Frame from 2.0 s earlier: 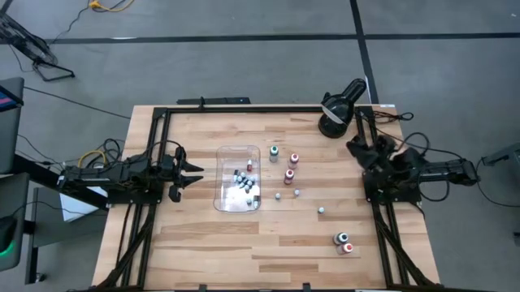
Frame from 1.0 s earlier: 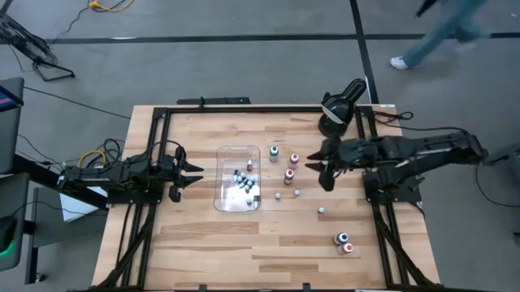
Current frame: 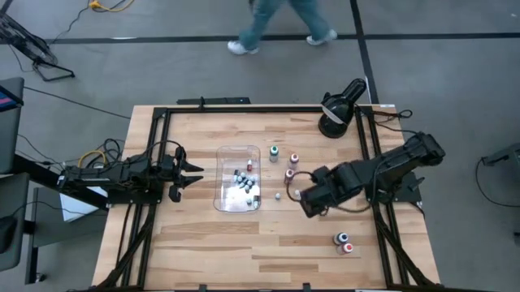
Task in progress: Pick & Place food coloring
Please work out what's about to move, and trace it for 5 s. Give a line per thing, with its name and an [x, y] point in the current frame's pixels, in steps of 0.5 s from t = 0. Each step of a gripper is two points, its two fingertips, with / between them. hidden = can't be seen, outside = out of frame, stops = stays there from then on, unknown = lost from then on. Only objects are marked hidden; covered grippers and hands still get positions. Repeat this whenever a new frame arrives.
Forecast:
black food coloring bottle: [340, 238] [340, 238] hidden hidden hidden hidden hidden hidden [253, 187] [251, 173] [248, 159]
robot's right gripper: [319, 205]/[329, 200] [339, 220]/[351, 217] [340, 233]/[352, 230] [339, 242]/[350, 239] [336, 244]/[347, 239] [337, 242]/[342, 240] [317, 237]/[322, 234] [280, 223]/[283, 221] [266, 189]/[267, 187] [265, 166]/[266, 162] [260, 156]/[261, 150]

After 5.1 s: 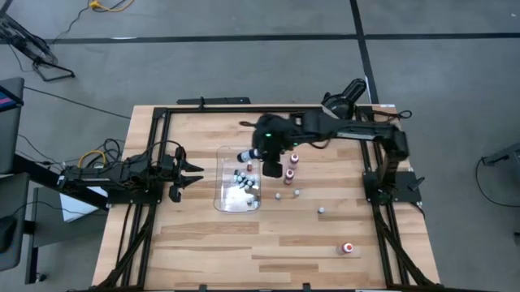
black food coloring bottle: [248, 156] [250, 161] [250, 164] [251, 167] [252, 169] hidden hidden hidden hidden hidden hidden
robot's right gripper: [259, 156]/[259, 151] [264, 161]/[263, 156] [262, 164]/[262, 158] [268, 168]/[267, 163] [269, 169]/[268, 164] [267, 167]/[267, 163] [267, 169]/[266, 165] [269, 163]/[269, 159] [262, 161]/[262, 156] [264, 166]/[263, 161] [263, 168]/[262, 157]

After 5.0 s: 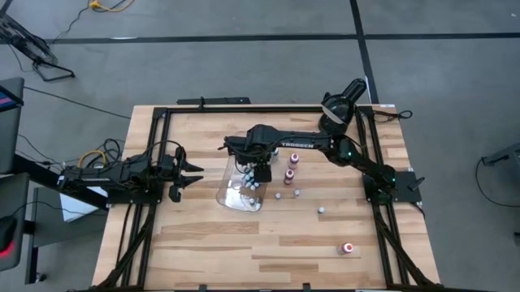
robot's right gripper: [263, 168]/[262, 157] [264, 166]/[264, 154] [262, 163]/[264, 156] [276, 175]/[277, 174] [308, 192]/[311, 190] [342, 226]/[355, 221] [340, 254]/[355, 249] [342, 251]/[356, 246] [341, 251]/[353, 247] [338, 246]/[345, 243] [320, 218]/[326, 216]

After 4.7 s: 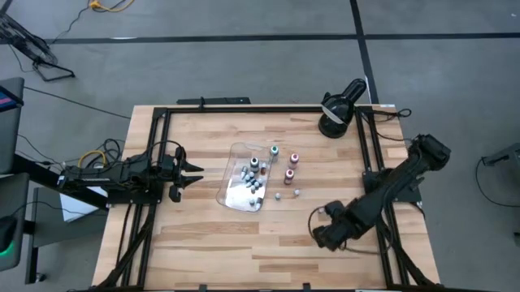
red-capped food coloring bottle: hidden hidden [280, 172] [269, 150] [261, 151] [254, 157] [252, 168] hidden [253, 187] hidden hidden
robot's right gripper: [333, 238]/[339, 235] [307, 206]/[312, 203] [280, 175]/[283, 170] [274, 152]/[275, 146] [270, 156]/[271, 149] [259, 158]/[259, 151] [255, 173]/[254, 166] [258, 188]/[257, 182] [263, 184]/[262, 178] [260, 187]/[259, 181] [261, 188]/[260, 182]

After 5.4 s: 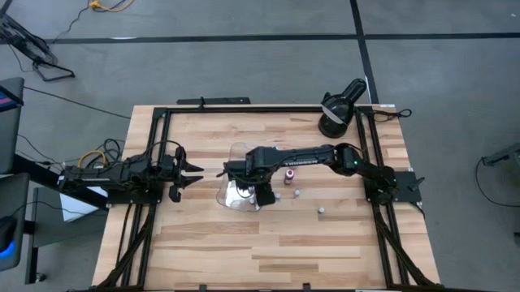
robot's right gripper: [262, 188]/[260, 182] [262, 191]/[259, 180] [264, 191]/[261, 180] [259, 179]/[259, 169] [271, 164]/[271, 164] [275, 168]/[275, 166] [289, 172]/[291, 165] [309, 175]/[316, 168] [310, 173]/[319, 166] [301, 169]/[308, 161] [306, 178]/[310, 168]

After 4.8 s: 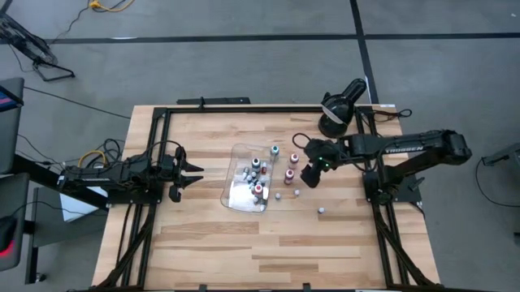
robot's right gripper: [302, 172]/[308, 163] [314, 187]/[320, 179] [319, 200]/[327, 194] [317, 210]/[324, 202] [317, 215]/[322, 208] [315, 211]/[316, 209] [296, 201]/[297, 199] [288, 193]/[289, 191] [309, 207]/[310, 205] [303, 203]/[305, 202] [299, 204]/[301, 201]

